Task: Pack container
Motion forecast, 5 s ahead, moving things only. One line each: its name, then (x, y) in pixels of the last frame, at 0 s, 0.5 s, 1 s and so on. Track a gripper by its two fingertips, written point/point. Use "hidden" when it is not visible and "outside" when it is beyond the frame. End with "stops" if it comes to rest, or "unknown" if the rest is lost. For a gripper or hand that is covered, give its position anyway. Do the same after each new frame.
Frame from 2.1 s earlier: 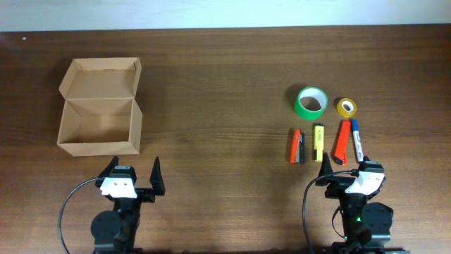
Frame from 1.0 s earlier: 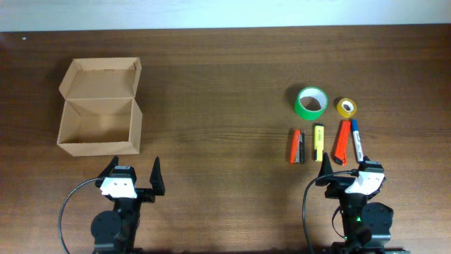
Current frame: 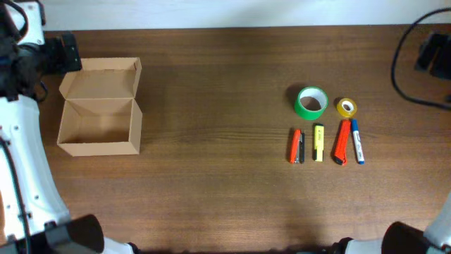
open cardboard box: (100, 107) (100, 107) (107, 90) (117, 60) (160, 44) (221, 86) (233, 93) stops
robot's left gripper: (29, 54)/(75, 49) (101, 98)/(136, 102) (129, 123)/(149, 124) (143, 116)/(143, 116) (218, 39)/(218, 39) (259, 92)/(259, 92) (265, 108)/(265, 108) (253, 106)/(273, 110) (172, 39)/(201, 39) outside/(31, 87) outside/(38, 92)
robot's right gripper: (422, 47)/outside (389, 90)/(425, 102) (391, 88)/(427, 100) (391, 88)/(427, 99) (388, 87)/(424, 99) (384, 88)/(417, 100) (376, 87)/(409, 98) (376, 86)/(409, 98) (379, 85)/(414, 96) (339, 79)/(380, 82) (318, 89)/(345, 93)

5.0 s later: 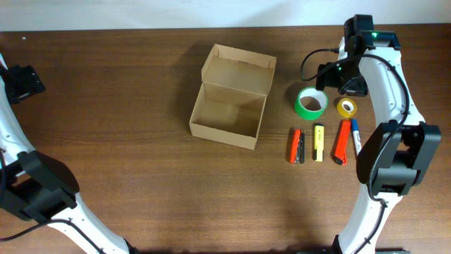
green tape roll: (311, 103) (295, 86) (280, 70) (264, 53) (231, 97) (230, 111) (233, 114) stops
robot's right gripper: (318, 89)/(345, 93) (315, 106)/(335, 110) (327, 103)/(327, 103) (281, 49)/(281, 49) (243, 88)/(244, 87) (241, 103)/(241, 103) (243, 106)/(243, 106) (245, 111)/(245, 111) (242, 114)/(249, 109) (240, 108)/(247, 103) (270, 73)/(270, 73)

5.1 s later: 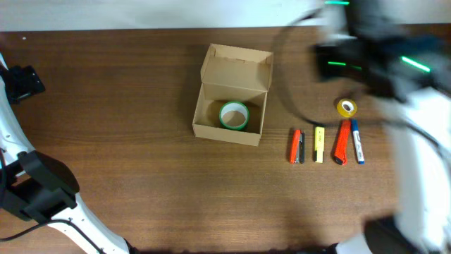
small yellow tape roll: (346, 107) (346, 107) (346, 107) (346, 107) (346, 107) (346, 107) (346, 107) (347, 89) (332, 52) (260, 53) (247, 85)
robot's right gripper: (329, 55)/(329, 55) (373, 119)/(373, 119) (357, 90)/(372, 94) (351, 102)/(365, 107) (349, 110)/(362, 115) (353, 110)/(366, 116) (347, 107)/(355, 111) (351, 109)/(351, 109) (344, 44)/(344, 44) (262, 51)/(262, 51) (250, 86)/(251, 86)

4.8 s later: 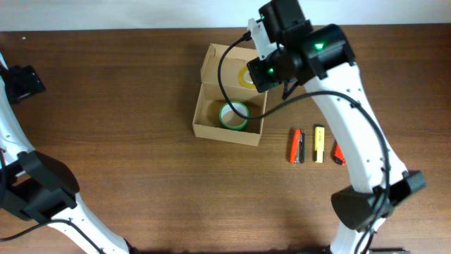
small yellow tape roll: (250, 77) (241, 97) (237, 109) (235, 115) (234, 119) stops
robot's right gripper: (257, 75)/(258, 75) (247, 94)/(247, 94) (242, 106)/(242, 106) (241, 110)/(241, 110) (237, 112)/(244, 109) (243, 111)/(243, 111) (294, 65)/(294, 65) (356, 134)/(371, 136) (294, 142)/(320, 144) (287, 140)/(310, 144) (288, 148)/(306, 151)

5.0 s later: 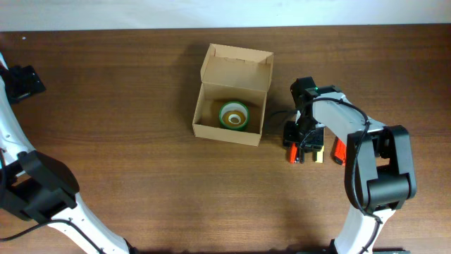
orange and black stapler: (297, 146) (297, 145) (269, 118) (242, 92) (236, 103) (238, 114) (227, 118) (225, 124) stops
robot's right gripper: (288, 148)/(306, 151) (295, 147)/(298, 147) (308, 59)/(311, 59) (247, 54)/(250, 52) (240, 112)/(241, 110) (237, 113)/(238, 111) (228, 120)/(228, 117) (226, 128)/(227, 124) (225, 132)/(228, 121) (221, 130)/(226, 117) (223, 129)/(231, 114)

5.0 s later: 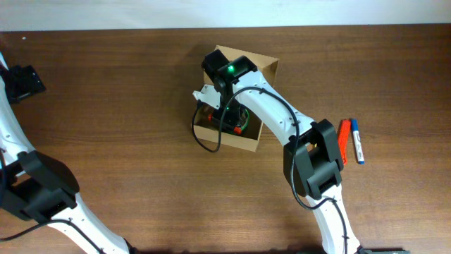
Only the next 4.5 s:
yellow highlighter: hidden hidden hidden (319, 143) hidden hidden (319, 143) (319, 143) (319, 143) (319, 111)
robot's right gripper: (223, 129)/(231, 114) (215, 127)/(223, 109) (222, 112)/(225, 107) (233, 114)/(233, 114) (222, 124)/(222, 124) (233, 100)/(234, 99) (341, 107)/(366, 106) (310, 128)/(326, 129) (307, 148)/(323, 150) (313, 132)/(315, 132)

